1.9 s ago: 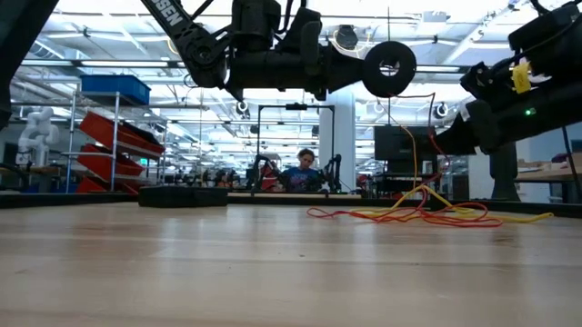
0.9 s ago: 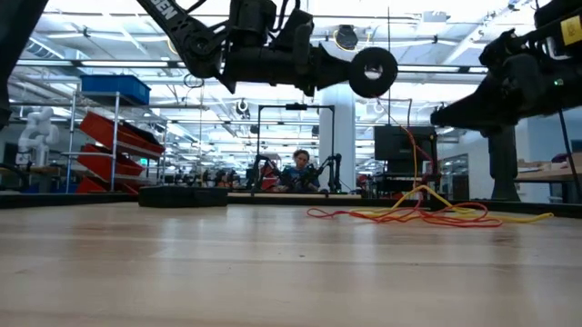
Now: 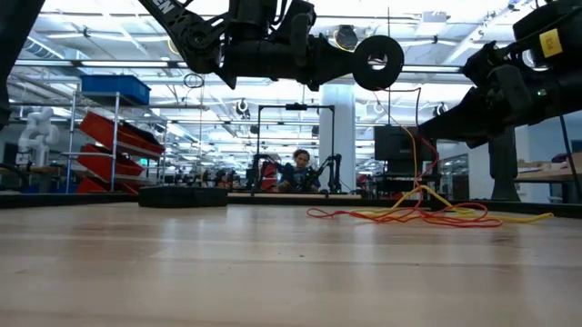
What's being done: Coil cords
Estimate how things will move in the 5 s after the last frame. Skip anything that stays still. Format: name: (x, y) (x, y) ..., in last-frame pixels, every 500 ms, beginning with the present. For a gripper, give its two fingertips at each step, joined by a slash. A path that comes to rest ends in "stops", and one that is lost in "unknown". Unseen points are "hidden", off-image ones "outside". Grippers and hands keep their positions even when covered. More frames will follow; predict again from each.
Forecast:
black spool: (377, 63) (378, 62) (379, 62) (374, 69) (363, 99) (352, 129) (345, 145) (353, 135) (356, 130) (350, 137) (353, 136)
red cord: (418, 204) (417, 205) (416, 205) (414, 206) (412, 207) (410, 208) (409, 208) (411, 209) (413, 209) (411, 208) (405, 206)
robot's left gripper: (367, 60)/(367, 60) (369, 58)/(369, 58) (369, 59)/(369, 58) (364, 73)/(364, 73) (347, 129)/(347, 129) (340, 138)/(340, 138) (340, 132)/(340, 132) (348, 125)/(348, 125) (352, 115)/(352, 115) (341, 130)/(341, 130) (348, 122)/(348, 122)
robot's right gripper: (420, 130)/(419, 132) (412, 137)/(412, 139) (408, 142)/(408, 143) (397, 134)/(397, 134) (379, 123)/(379, 123) (387, 129)/(387, 129) (392, 132)/(392, 132) (399, 139)/(399, 139) (408, 148)/(408, 148) (408, 130)/(408, 130) (372, 100)/(372, 100)

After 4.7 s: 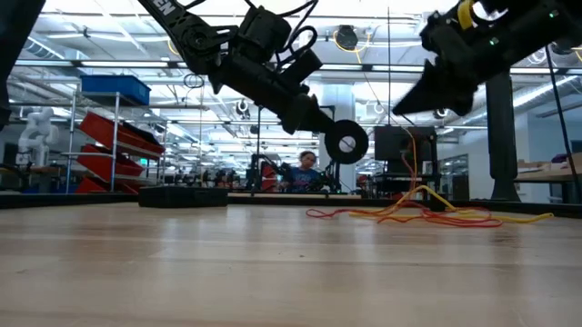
black spool: (346, 142) (356, 130) (362, 117) (369, 109) (368, 93) (342, 87) (320, 97) (310, 108) (301, 113) (295, 144) (301, 154)
red cord: (409, 207) (404, 206) (402, 206) (401, 206) (401, 205) (399, 205) (396, 206) (394, 206) (392, 206) (397, 187) (397, 175)
robot's left gripper: (341, 130)/(341, 130) (351, 117)/(351, 117) (351, 105)/(351, 105) (358, 95)/(358, 95) (360, 92)/(360, 92) (338, 83)/(338, 83) (315, 100)/(315, 100) (308, 107)/(308, 107) (302, 115)/(301, 115) (284, 134)/(284, 133) (304, 154)/(303, 154)
robot's right gripper: (396, 110)/(396, 110) (358, 104)/(358, 104) (348, 114)/(348, 114) (353, 124)/(353, 124) (358, 140)/(361, 138) (351, 151)/(354, 149) (356, 163)/(357, 162) (370, 187)/(371, 187) (373, 189)/(373, 188) (374, 158)/(374, 158) (371, 126)/(371, 126)

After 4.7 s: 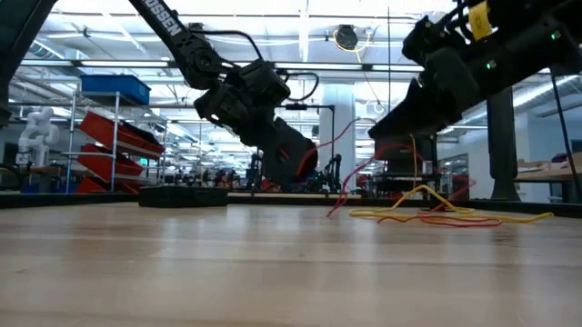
black spool: (293, 159) (307, 151) (321, 144) (336, 136) (355, 94) (357, 71) (365, 65) (351, 91) (337, 117) (322, 155) (318, 176)
red cord: (400, 177) (396, 174) (391, 171) (387, 168) (387, 162) (386, 162) (387, 163) (393, 172) (399, 181) (403, 201) (397, 203)
robot's left gripper: (292, 150)/(291, 149) (305, 168)/(304, 168) (328, 157)/(328, 157) (333, 123)/(333, 123) (347, 81)/(347, 81) (349, 69)/(349, 69) (353, 57)/(353, 56) (357, 61)/(357, 60) (328, 96)/(328, 97) (312, 146)/(312, 146) (309, 170)/(309, 170)
robot's right gripper: (372, 134)/(372, 134) (370, 125)/(370, 125) (359, 112)/(359, 112) (349, 102)/(349, 102) (342, 89)/(342, 89) (339, 91)/(339, 91) (343, 99)/(343, 99) (360, 114)/(360, 114) (360, 110)/(360, 110) (376, 146)/(376, 145) (371, 145)/(370, 145)

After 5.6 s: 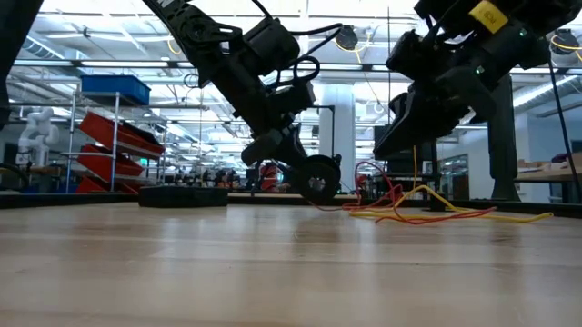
black spool: (317, 179) (317, 179) (316, 181) (306, 188) (303, 190) stops
red cord: (396, 202) (396, 202) (397, 203) (475, 196) (491, 189) (491, 187) (450, 200) (439, 203) stops
robot's left gripper: (309, 170)/(309, 170) (309, 170)/(309, 170) (308, 172)/(308, 172) (297, 180)/(297, 180) (294, 181)/(294, 181) stops
robot's right gripper: (380, 152)/(377, 152) (375, 179)/(374, 177) (381, 183)/(381, 183) outside outside outside outside (548, 110)/(539, 117) (498, 189)/(489, 197) (484, 186)/(477, 194) (481, 221)/(475, 226)

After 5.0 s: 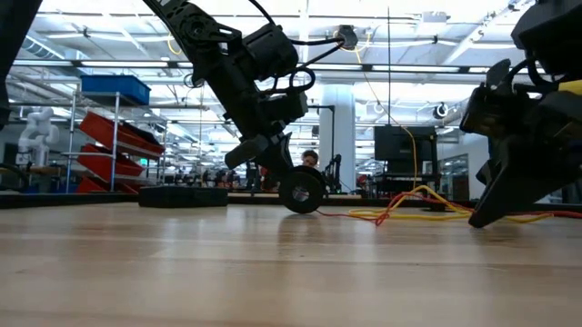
black spool: (302, 190) (302, 190) (302, 190) (303, 190) (302, 190) (301, 190) (302, 189) (307, 99) (301, 24) (293, 15) (286, 21)
red cord: (439, 204) (445, 184) (478, 170) (472, 162) (462, 191) (457, 223) (457, 223) (440, 219) (411, 198) (405, 200) (402, 207)
robot's left gripper: (293, 182)/(293, 182) (293, 182)/(293, 182) (293, 182)/(293, 183) (293, 183)/(293, 183) (292, 184)/(292, 184) (291, 184)/(291, 184) (293, 181)/(293, 181) (299, 108)/(299, 108) (291, 20)/(291, 20) (283, 21)/(283, 21) (278, 29)/(278, 29)
robot's right gripper: (481, 221)/(475, 226) (455, 192)/(455, 192) (502, 120)/(502, 120) outside outside outside (504, 82)/(498, 83) (394, 126)/(397, 123) (336, 124)/(340, 120) (313, 121)/(316, 118) (311, 126)/(312, 126)

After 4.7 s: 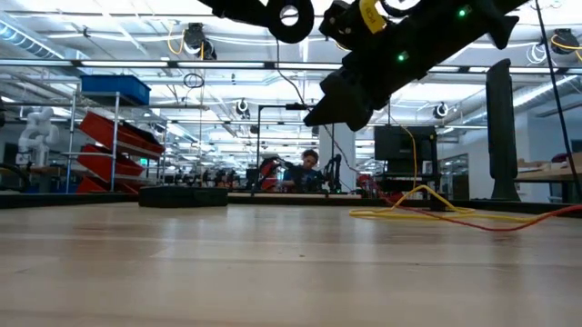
black spool: (290, 18) (284, 23) (262, 60) (295, 81) (326, 100) (341, 55) (353, 36) (329, 66) (306, 96) (303, 101) (306, 96)
red cord: (405, 204) (400, 209) (423, 159) (418, 159) (416, 160) (427, 166) (432, 188) (434, 192) (436, 195) (436, 205) (436, 207)
robot's left gripper: (280, 26)/(280, 26) (275, 31)/(275, 31) (255, 66)/(254, 66) (270, 99)/(270, 99) (313, 99)/(313, 99) (329, 62)/(329, 62) (342, 46)/(342, 46) (310, 65)/(310, 65) (296, 99)/(296, 99) stops
robot's right gripper: (311, 120)/(314, 117) (321, 139)/(321, 139) (339, 95)/(339, 95) (325, 59)/(325, 59) (316, 62)/(316, 62) (329, 68)/(329, 68) (342, 83)/(342, 83) (349, 74)/(349, 74) (350, 75)/(351, 74) (341, 119)/(343, 119) (317, 181)/(322, 181)

